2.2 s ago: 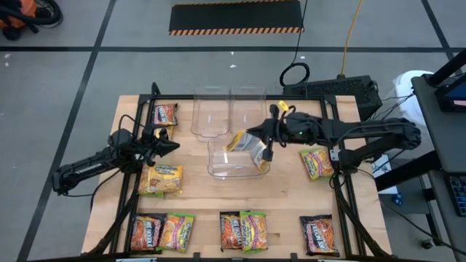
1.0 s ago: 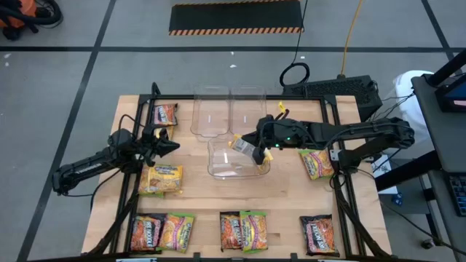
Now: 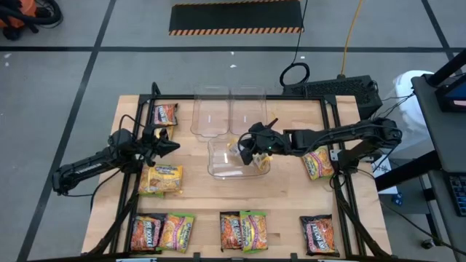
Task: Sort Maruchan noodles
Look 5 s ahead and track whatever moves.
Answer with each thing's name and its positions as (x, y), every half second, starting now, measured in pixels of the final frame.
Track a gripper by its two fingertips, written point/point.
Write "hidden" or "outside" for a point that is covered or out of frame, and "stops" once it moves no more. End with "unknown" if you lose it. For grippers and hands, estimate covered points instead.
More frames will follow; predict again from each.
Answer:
robot's right gripper: (239, 142)/(239, 142) (244, 145)/(244, 145) (245, 142)/(245, 142) (246, 139)/(246, 139) (247, 137)/(247, 137) (248, 140)/(248, 140) (249, 138)/(249, 138) (251, 132)/(251, 132) (251, 134)/(251, 134) (252, 135)/(253, 134) (253, 130)/(255, 128)

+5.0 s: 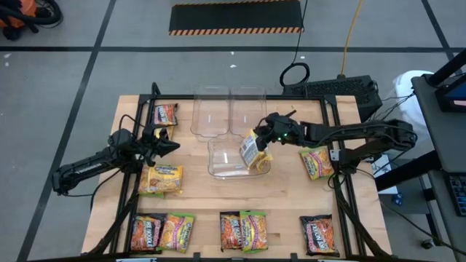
robot's left gripper: (180, 146)/(179, 147) (180, 146)/(179, 147) (173, 142)/(173, 143) (173, 142)/(172, 142) (172, 147)/(171, 147) (171, 153)/(170, 153) (171, 153)/(170, 153) (170, 157)/(169, 157) stops
robot's right gripper: (253, 130)/(255, 128) (260, 123)/(262, 120) (268, 129)/(269, 125) (275, 161)/(275, 158) (270, 190)/(269, 187) (267, 211)/(265, 208) (266, 210)/(265, 206) (253, 216)/(253, 213) (250, 212)/(249, 209) stops

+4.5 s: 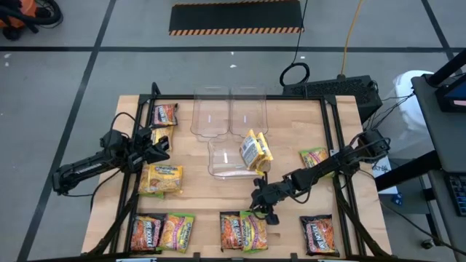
robot's right gripper: (250, 213)/(249, 209) (247, 212)/(246, 209) (244, 218)/(243, 215) (246, 221)/(244, 218) (245, 221)/(244, 218) (245, 219)/(244, 216) (245, 220)/(244, 216) (245, 219)/(243, 215) (244, 221)/(242, 218) (240, 223)/(239, 220) (253, 218)/(252, 215)

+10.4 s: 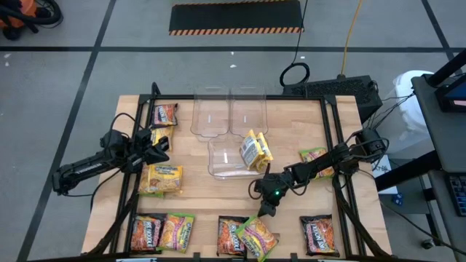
green and pink noodle packet: (256, 238) (256, 238) (256, 238) (256, 238) (257, 239) (257, 239) (257, 241) (258, 241) (259, 242) (259, 233) (258, 223)
robot's right gripper: (258, 217)/(258, 215) (258, 218)/(259, 216) (258, 217)/(258, 215) (256, 215)/(256, 213) (258, 218)/(258, 216) (256, 221)/(256, 219) (255, 222)/(255, 220) (255, 222)/(255, 220) (254, 222)/(254, 222) (252, 219)/(252, 219) (247, 205)/(247, 205)

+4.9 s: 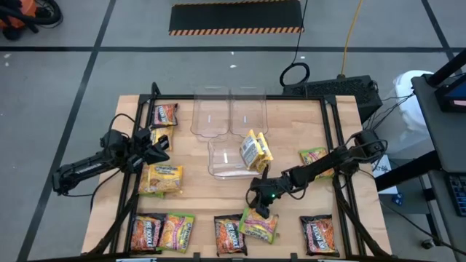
green and pink noodle packet: (258, 225) (254, 216) (251, 205) (248, 187) (245, 184) (239, 160) (237, 134) (240, 117) (240, 111) (236, 121) (236, 126)
robot's left gripper: (169, 159)/(168, 160) (170, 155)/(169, 156) (171, 151)/(171, 151) stops
robot's right gripper: (248, 206)/(248, 206) (248, 201)/(248, 201) (249, 194)/(249, 194) (250, 186)/(250, 186) (251, 177)/(251, 177) (246, 151)/(246, 151) (247, 118)/(247, 118) (251, 96)/(251, 96) (245, 101)/(245, 101) (239, 111)/(239, 111) (241, 123)/(241, 123)

